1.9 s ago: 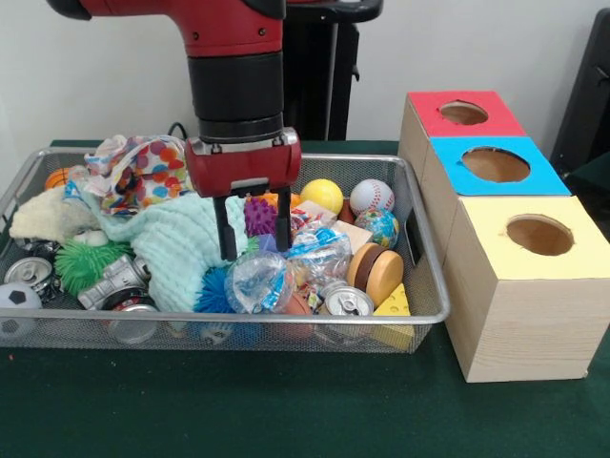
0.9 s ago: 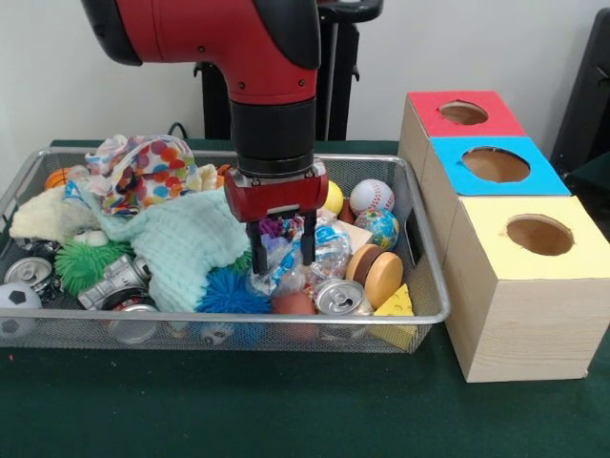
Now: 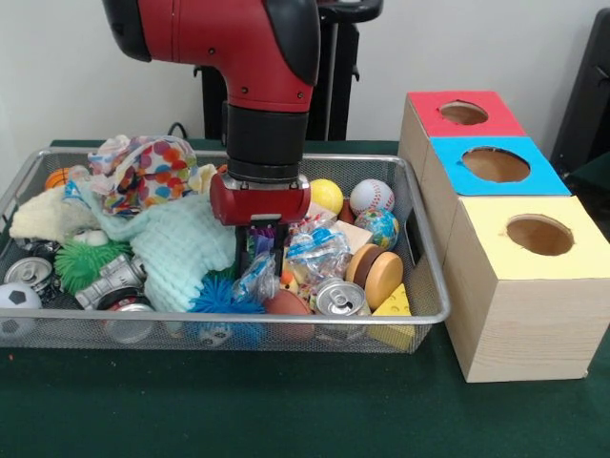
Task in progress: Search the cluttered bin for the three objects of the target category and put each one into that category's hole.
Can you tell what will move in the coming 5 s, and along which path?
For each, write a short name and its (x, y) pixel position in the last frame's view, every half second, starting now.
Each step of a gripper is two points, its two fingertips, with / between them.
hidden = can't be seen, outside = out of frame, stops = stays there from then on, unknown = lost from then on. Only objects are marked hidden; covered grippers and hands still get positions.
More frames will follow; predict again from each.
small crushed plastic bottle: (256, 280) (236, 262) (136, 219) (140, 217) (165, 221) (183, 219) stops
purple toy block: (264, 245) (261, 241) (277, 260) (274, 261) (274, 261) (274, 261) (274, 261) (274, 261) (274, 261) (274, 262) (270, 270)
mint green cloth: (172, 242) (165, 244) (103, 208) (101, 204) (121, 203) (134, 202) (138, 202) stops
polka dot cloth: (145, 174) (139, 173) (124, 157) (112, 148) (112, 139) (119, 144) (124, 146) stops
gripper: (264, 279)/(246, 281) (243, 262)/(225, 263) (150, 219)/(131, 219) (152, 212)/(118, 213) (189, 210)/(158, 214) (217, 202)/(188, 206) (242, 205)/(212, 210) (260, 209)/(231, 215) (278, 223)/(250, 230) (276, 246)/(248, 254) (270, 241)/(239, 249)

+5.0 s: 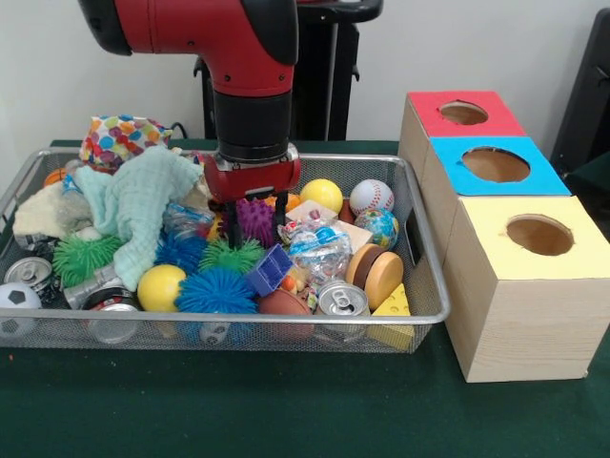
yellow plush duck: (292, 277) (292, 277) (292, 277) (293, 277) (286, 275) (279, 272) (275, 271) stops
small crushed plastic bottle: (187, 221) (187, 221) (187, 221) (187, 221) (186, 221) (180, 221) (181, 221) (175, 216) (114, 196) (79, 186) (44, 183)
purple toy block: (270, 270) (271, 271) (271, 271) (270, 268) (265, 266) (251, 259) (256, 255) (230, 236) (160, 195) (126, 177) (137, 178)
mint green cloth: (139, 202) (139, 202) (139, 202) (139, 202) (139, 202) (138, 202) (137, 202) (133, 202) (80, 192) (63, 181) (81, 178)
polka dot cloth: (124, 146) (124, 146) (124, 146) (124, 146) (124, 146) (124, 146) (124, 146) (124, 146) hidden (91, 126) (95, 124)
green spiky ball with eyes: (233, 262) (234, 260) (234, 259) (231, 256) (231, 258) (221, 253) (220, 252) (215, 251) (197, 221) (196, 208) (205, 215)
purple spiky ball: (251, 222) (251, 222) (250, 227) (247, 226) hidden hidden (254, 234) (252, 230) (248, 233) stops
gripper: (270, 241)/(239, 249) (280, 245)/(246, 253) (294, 269)/(257, 277) (311, 289)/(279, 298) (278, 287)/(245, 293) (259, 281)/(226, 286) (261, 283)/(248, 285) (244, 265)/(231, 268) (155, 212)/(141, 213) (137, 198)/(108, 201) (177, 205)/(146, 211)

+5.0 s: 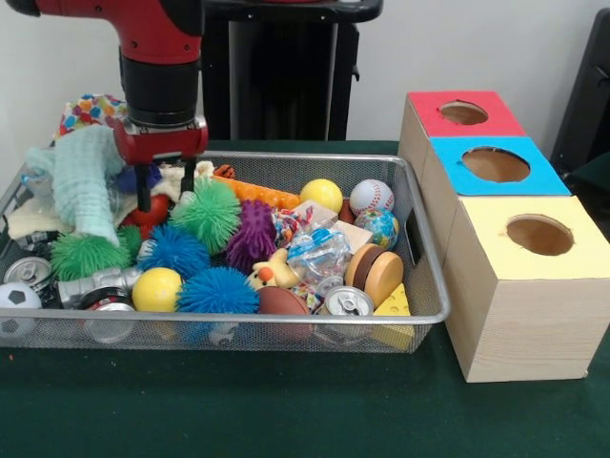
purple toy block: (137, 178) (140, 177) (140, 176) (141, 176) (142, 177) (142, 177) (142, 177) (142, 177) (142, 177) (147, 178) (151, 179)
mint green cloth: (81, 178) (83, 177) (85, 178) (87, 178) (88, 177) (88, 177) (88, 177) (88, 177) (88, 177) (95, 184) (96, 185)
gripper: (177, 205)/(146, 211) (185, 199)/(153, 204) (180, 185)/(145, 189) (173, 144)/(138, 146) (222, 141)/(188, 145) (272, 161)/(241, 168) (251, 174)/(221, 182) (273, 186)/(244, 195) (297, 200)/(269, 210) (282, 215)/(252, 225) (287, 239)/(257, 249)

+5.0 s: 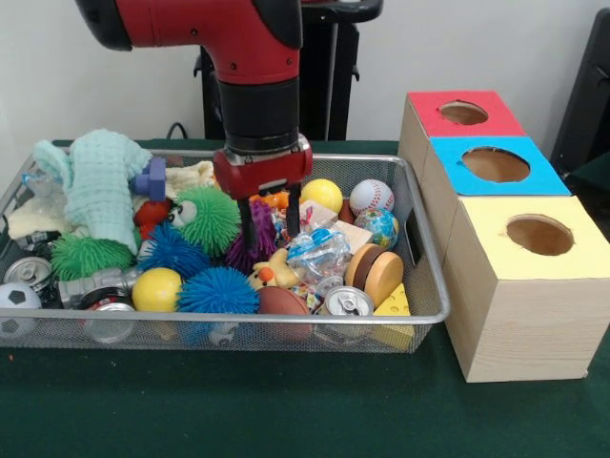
yellow plush duck: (274, 271) (284, 273) (286, 275) (275, 274) (263, 272) (264, 274) (265, 275) (267, 275) (273, 264) (283, 203) (291, 173)
large crushed plastic bottle: (319, 255) (328, 259) (321, 260) (342, 252) (315, 263) (315, 263) (315, 263) (315, 263) (318, 260) (309, 259) (303, 260)
gripper: (293, 246)/(263, 256) (309, 278)/(280, 289) (298, 279)/(269, 289) (265, 271)/(236, 279) (257, 270)/(228, 278) (262, 270)/(233, 278) (269, 271)/(240, 279) (257, 271)/(257, 271) (271, 248)/(271, 248) (268, 187)/(268, 187) (277, 162)/(277, 162)

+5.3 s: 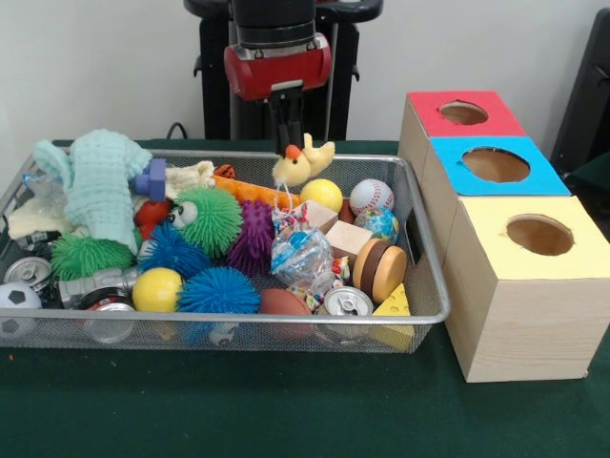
yellow plush duck: (302, 162) (351, 141) (371, 124) (388, 106) (407, 72) (432, 56) (448, 65) (448, 80) (447, 86) (454, 88) (470, 86)
gripper: (290, 152)/(290, 152) (342, 130)/(342, 130) (369, 109)/(369, 109) (379, 99)/(379, 99) (397, 53)/(397, 53) (427, 44)/(427, 44) (444, 56)/(444, 56) (436, 77)/(436, 77) (435, 82)/(435, 82) (447, 82)/(447, 82) (462, 77)/(462, 77)

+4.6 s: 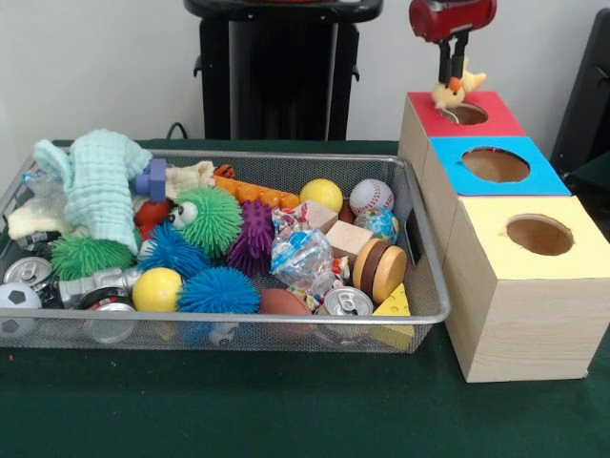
yellow plush duck: (457, 89) (474, 85) (474, 103) (463, 109) (472, 109) (496, 104) (502, 104) (488, 102) (476, 100) (468, 98) (465, 97)
gripper: (448, 82)/(448, 82) (464, 78)/(464, 78) (464, 96)/(464, 96) (440, 113)/(440, 113) (455, 105)/(455, 105) (489, 93)/(489, 93) (493, 100)/(493, 100) (472, 103)/(472, 103) (455, 92)/(455, 92) (448, 95)/(448, 95) (446, 96)/(446, 96)

